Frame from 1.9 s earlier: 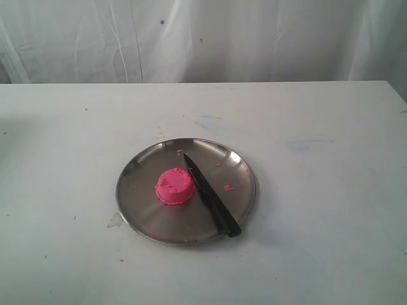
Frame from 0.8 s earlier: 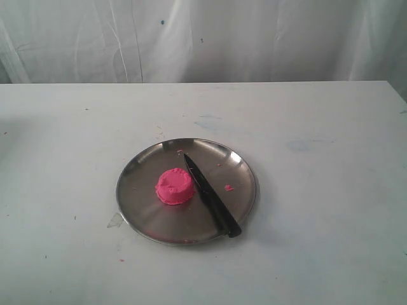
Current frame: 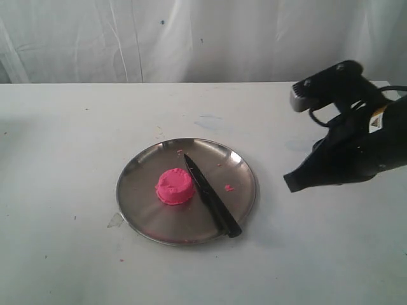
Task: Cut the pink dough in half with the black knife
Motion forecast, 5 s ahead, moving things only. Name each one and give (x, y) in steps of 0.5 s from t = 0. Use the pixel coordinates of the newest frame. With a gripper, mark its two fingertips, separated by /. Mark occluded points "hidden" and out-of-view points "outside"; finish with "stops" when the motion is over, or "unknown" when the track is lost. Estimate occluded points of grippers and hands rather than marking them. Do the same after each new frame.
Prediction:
black knife: (212, 196) (212, 196) (212, 196) (212, 196) (212, 196) (208, 198) (204, 200) (206, 195) (217, 161) (229, 126) (215, 155)
robot's right gripper: (306, 173)/(306, 173) (265, 175)/(265, 175) (234, 189)/(246, 187) (220, 194)/(237, 192) (210, 204)/(226, 203) (201, 214)/(216, 213) (202, 220)/(213, 222) (206, 221)/(214, 223) (233, 194)/(240, 193) (237, 144)/(244, 139) (219, 183)/(227, 173)

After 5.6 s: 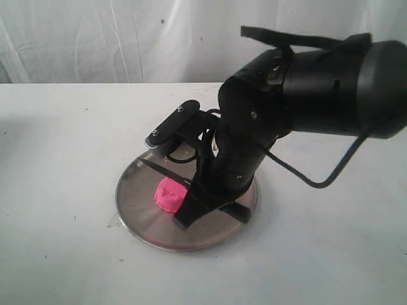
black knife: (198, 190) (200, 203) (195, 142) (186, 138) (172, 123) (167, 121) (168, 132) (168, 134) (169, 133) (170, 132) (186, 150)
robot's left gripper: outside outside outside (13, 216)/(15, 217) (100, 145)/(115, 151) (144, 138)/(145, 139) (145, 117)/(148, 119) (151, 117)/(155, 120) (149, 111)/(153, 114) (149, 106)/(153, 109) (125, 128)/(129, 131)
robot's right gripper: (207, 203)/(215, 195) (208, 220)/(216, 213) (208, 171)/(218, 163) (206, 170)/(216, 160) (192, 160)/(202, 151) (183, 155)/(195, 147) (181, 166)/(193, 159) (182, 168)/(194, 161) (182, 168)/(194, 161) (183, 169)/(195, 163) (201, 172)/(212, 165)

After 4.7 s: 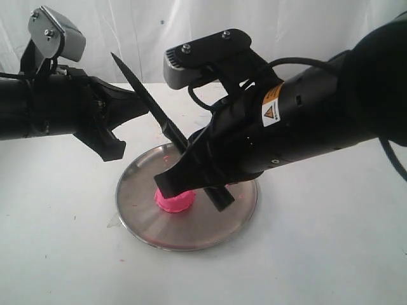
black knife: (170, 131) (201, 168) (199, 182) (198, 189) (200, 196) (199, 200) (199, 200) (199, 200) (198, 200) (198, 205) (198, 207)
robot's left gripper: (148, 104)/(152, 107) (126, 135)/(130, 138) (136, 143)/(140, 146) (150, 140)/(154, 142) (157, 153)/(160, 155) (161, 160)/(164, 162) (163, 164)/(164, 165) (169, 170)/(170, 171) (169, 178)/(170, 179) stops
robot's right gripper: (183, 170)/(195, 163) (216, 190)/(226, 183) (209, 208)/(217, 200) (211, 209)/(219, 202) (211, 214)/(219, 207) (210, 219)/(217, 212) (210, 219)/(217, 212) (210, 220)/(217, 212) (210, 219)/(217, 211) (211, 226)/(218, 219) (211, 229)/(218, 222)

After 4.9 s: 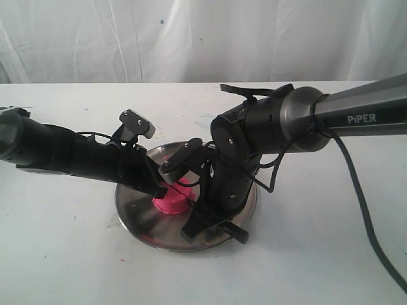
black knife: (198, 207) (198, 207) (216, 210) (218, 220) (217, 222) (226, 204) (209, 206) (205, 207) (202, 209) (209, 201) (205, 207)
pink dough: (174, 195) (174, 195) (182, 198) (179, 199) (178, 200) (183, 195) stops
round metal plate: (186, 196) (186, 196) (195, 199) stops
robot's left gripper: (168, 180)/(169, 181) (156, 165)/(157, 165) (156, 163)/(157, 164) (156, 163)/(157, 164) (154, 144)/(156, 145) (153, 143)/(154, 144) (149, 114)/(151, 115) (142, 101)/(144, 102) (134, 88)/(136, 89) (101, 32)/(104, 33) outside/(2, 74)
robot's right gripper: (211, 229)/(218, 222) (213, 231)/(220, 223) (229, 229)/(236, 221) (233, 242)/(240, 234) (231, 245)/(238, 237) (243, 222)/(250, 214) (219, 227)/(226, 220) (207, 234)/(215, 227) (205, 233)/(224, 216) (203, 193)/(225, 176) (196, 143)/(196, 143)

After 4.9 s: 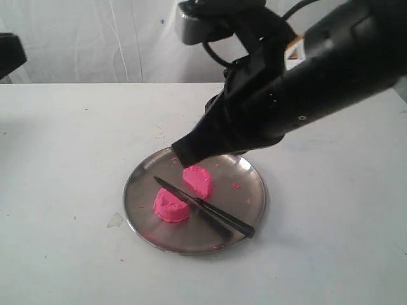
robot's left gripper: (18, 51)/(20, 52) outside outside outside outside outside outside outside outside outside outside
robot's right gripper: (197, 142)/(200, 141) (248, 178)/(249, 178) (285, 203)/(285, 203) (335, 175)/(335, 175) (403, 224)/(403, 224) outside outside stops

